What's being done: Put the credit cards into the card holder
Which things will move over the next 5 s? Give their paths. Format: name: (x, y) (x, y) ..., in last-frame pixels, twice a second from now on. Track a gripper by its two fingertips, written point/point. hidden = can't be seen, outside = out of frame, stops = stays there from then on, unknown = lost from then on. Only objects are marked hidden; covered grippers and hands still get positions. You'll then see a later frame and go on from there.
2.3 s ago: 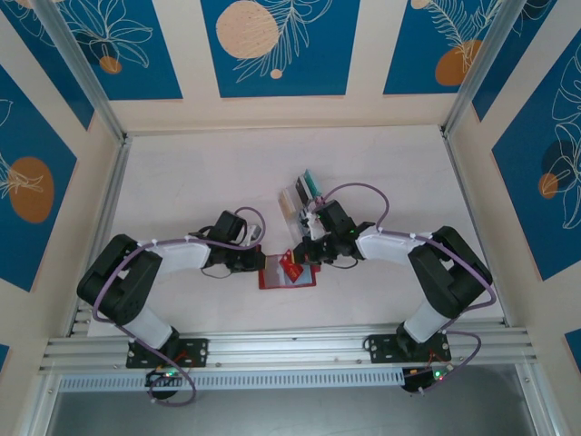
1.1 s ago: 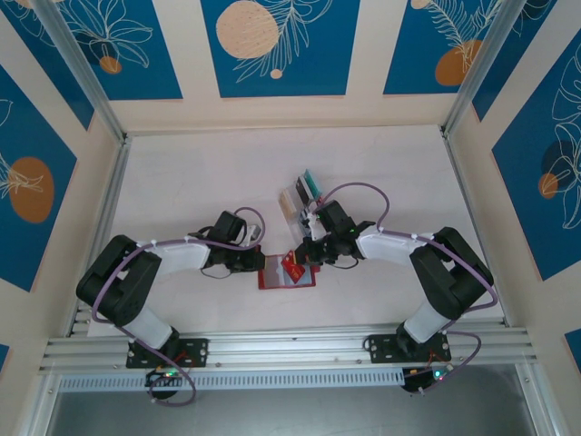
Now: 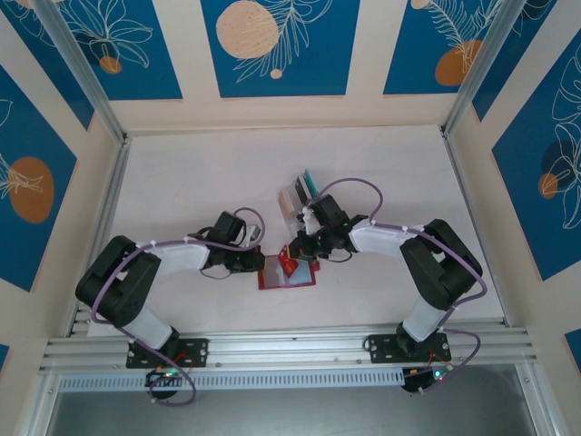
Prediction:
red credit card: (288, 262) (288, 262) (288, 263) (289, 264) (290, 264) (290, 267) (288, 265) (287, 263) (290, 268) (294, 276) (305, 279)
robot's right gripper: (289, 257)/(289, 257) (288, 258)/(289, 258) (290, 258)/(290, 258) (291, 260)/(292, 260) (293, 261)/(293, 261) (293, 263)/(294, 263) (291, 262)/(292, 262) (289, 260)/(289, 260) (290, 263)/(290, 263) (298, 270)/(299, 270) (307, 281)/(307, 281)

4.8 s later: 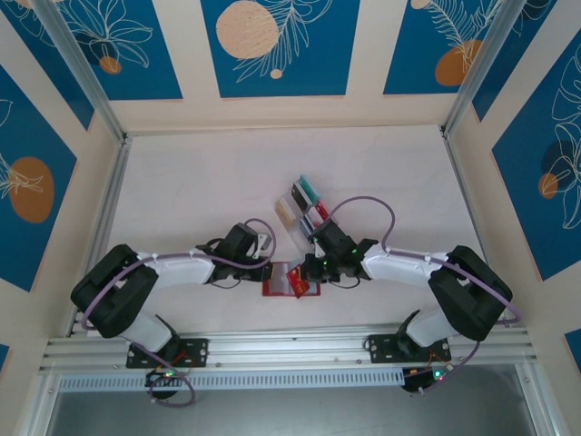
red credit card: (298, 282) (317, 275) (327, 267) (321, 251) (319, 237) (312, 254) (302, 278) (299, 282) (298, 281) (294, 278) (290, 276)
red credit card: (324, 213) (325, 215) (325, 215) (319, 205) (313, 196) stops
clear plastic tray of cards: (305, 214) (305, 215) (305, 215) (300, 208) (295, 200) stops
robot's right gripper: (303, 277)/(303, 277) (322, 269)/(322, 269) (335, 262)/(335, 262) (324, 246)/(325, 246) (321, 230)/(322, 230) (309, 272)/(310, 272) (303, 278)/(304, 278) (301, 276)/(302, 276) (301, 278)/(301, 278) (296, 273)/(297, 273) (292, 271)/(293, 271)

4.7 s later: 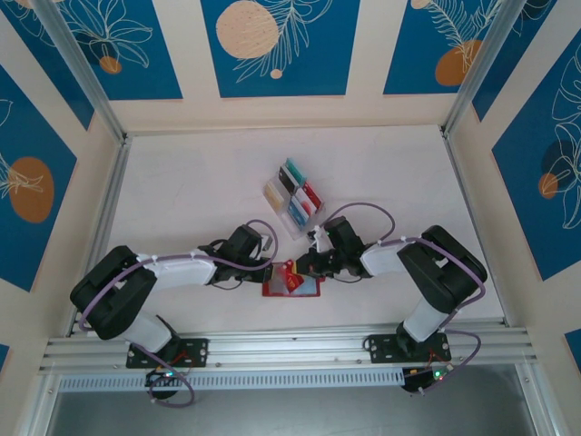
red credit card: (291, 276) (289, 276) (287, 277) (285, 277) (284, 277) (285, 279) (286, 278) (285, 278) (283, 278) stops
robot's left gripper: (270, 273)/(270, 273) (270, 273)/(270, 273) (258, 273)/(258, 273) (255, 275)/(256, 275) (256, 276)/(256, 276) (255, 276)/(256, 276) (254, 281)/(255, 282) (259, 281)/(261, 282) (262, 285)/(264, 286) stops
robot's right gripper: (294, 271)/(294, 271) (291, 271)/(292, 271) (291, 272)/(292, 272) (289, 272)/(290, 273) (287, 273)/(289, 274) (286, 271)/(294, 274) (289, 274)/(297, 276) (286, 275)/(294, 276) (287, 277)/(292, 277) (288, 278)/(288, 278) (283, 278)/(288, 279)

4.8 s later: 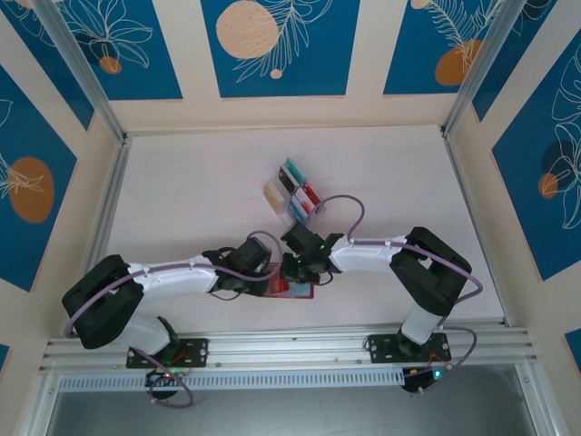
robot's right gripper: (284, 278)/(288, 279) (282, 278)/(288, 279) (284, 279)/(292, 280) (289, 280)/(291, 280) (287, 280)/(288, 280) (282, 281)/(283, 281) (288, 279)/(294, 280) (304, 282)/(314, 282) (300, 273)/(308, 271) (289, 280)/(290, 280) (281, 281)/(283, 281)

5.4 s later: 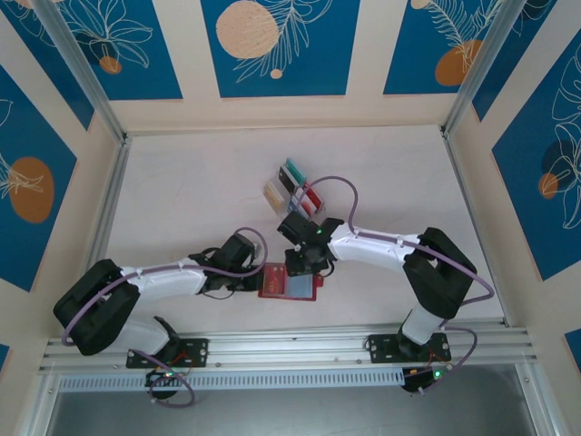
robot's left gripper: (261, 284)/(261, 284) (261, 284)/(261, 284) (261, 284)/(262, 284) (268, 282)/(268, 282) (253, 287)/(257, 286) (241, 282)/(250, 281) (241, 278)/(252, 277) (250, 262)/(264, 260) (253, 259)/(267, 257) (258, 258)/(272, 255) (264, 249)/(278, 246)
robot's right gripper: (294, 270)/(303, 268) (299, 271)/(309, 269) (301, 270)/(302, 270) (279, 268)/(286, 268) (263, 269)/(280, 269) (283, 270)/(290, 269) (274, 277)/(281, 276) (312, 173)/(329, 176) (308, 187)/(319, 189) (306, 194)/(315, 194) (306, 193)/(314, 194)

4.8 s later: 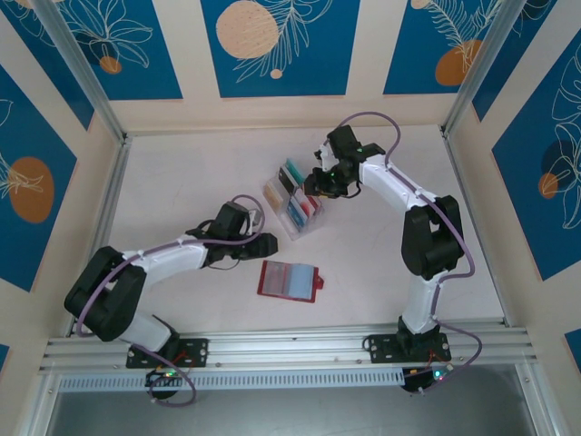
red credit card: (311, 196) (312, 195) (313, 194) (317, 193) (316, 195) (314, 197) (313, 198) hidden (300, 283) (294, 278) (295, 281)
robot's left gripper: (263, 249)/(276, 247) (265, 249)/(278, 247) (267, 247)/(280, 244) (266, 247)/(279, 245) (251, 250)/(266, 248) (247, 254)/(263, 253) (246, 263)/(262, 262) (250, 275)/(267, 278) (252, 274)/(267, 278) (252, 275)/(264, 278) (252, 275)/(263, 278)
robot's right gripper: (306, 194)/(314, 195) (307, 192)/(314, 193) (311, 192)/(314, 193) (319, 189)/(320, 189) (319, 189)/(319, 189) (319, 186)/(319, 186) (314, 191)/(315, 191) (311, 258)/(311, 258) (304, 277)/(305, 277) stops

